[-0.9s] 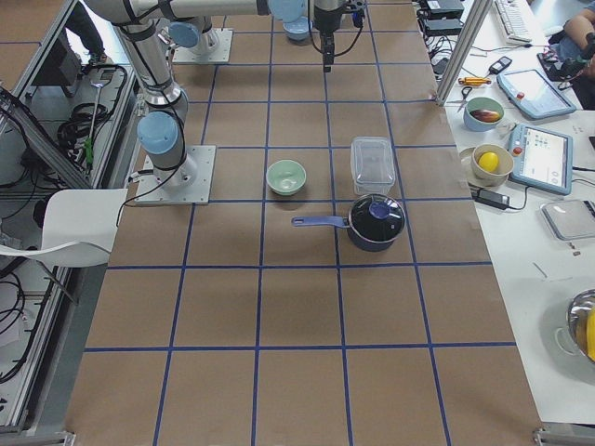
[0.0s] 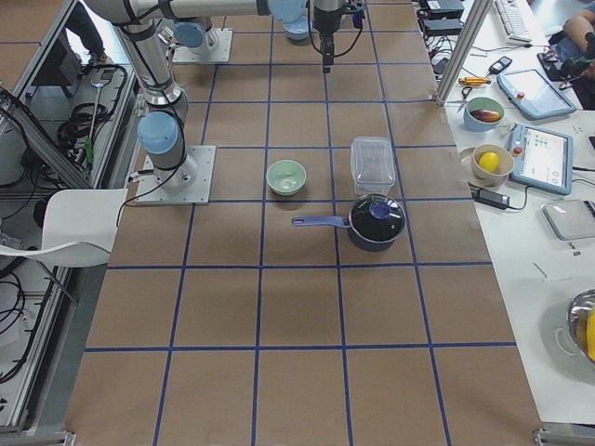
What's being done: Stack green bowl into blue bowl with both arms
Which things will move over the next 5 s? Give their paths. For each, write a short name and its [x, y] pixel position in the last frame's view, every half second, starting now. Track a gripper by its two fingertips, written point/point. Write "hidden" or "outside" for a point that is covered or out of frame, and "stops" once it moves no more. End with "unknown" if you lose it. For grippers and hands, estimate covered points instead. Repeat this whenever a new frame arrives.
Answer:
blue bowl: [297, 29] [297, 29] [297, 29] [298, 29] [302, 29] [313, 50] [312, 77] [317, 91] stops
robot's left gripper: outside/[306, 9] [297, 13]/[300, 24] [296, 25]/[299, 37] [295, 35]/[295, 37] [304, 34]/[304, 35] [316, 59]/[317, 60] [316, 88]/[316, 88] [321, 90]/[323, 95] [333, 34]/[335, 46] outside outside
robot's right gripper: [324, 53]/[327, 72] [324, 54]/[326, 74] [323, 55]/[325, 74] [323, 55]/[325, 74] [324, 56]/[326, 75] [320, 82]/[323, 102] [311, 131]/[314, 154] [303, 165]/[303, 188] [295, 180]/[294, 201] [286, 188]/[286, 198] [287, 189]/[287, 190]

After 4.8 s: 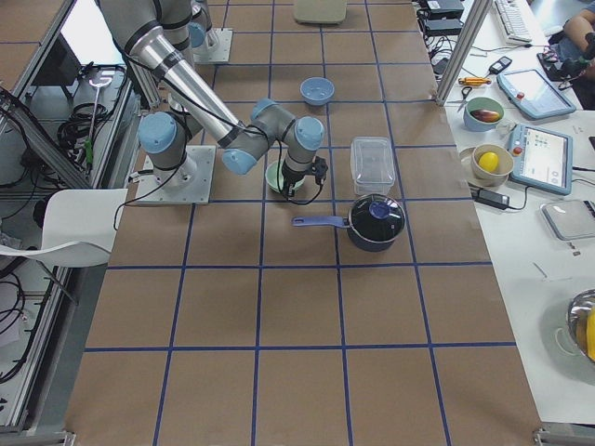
green bowl: [285, 177] [302, 144] [318, 111] [322, 81] [320, 80] [318, 85] stops
robot's right gripper: [285, 192]/[285, 193] [302, 168]/[302, 169] [319, 128]/[319, 129] [320, 91]/[320, 92] [317, 90]/[317, 91] [315, 95]/[314, 96] [317, 90]/[316, 99] [322, 60]/[319, 78] [309, 46]/[309, 63] [315, 57]/[316, 74] [324, 56]/[322, 75]

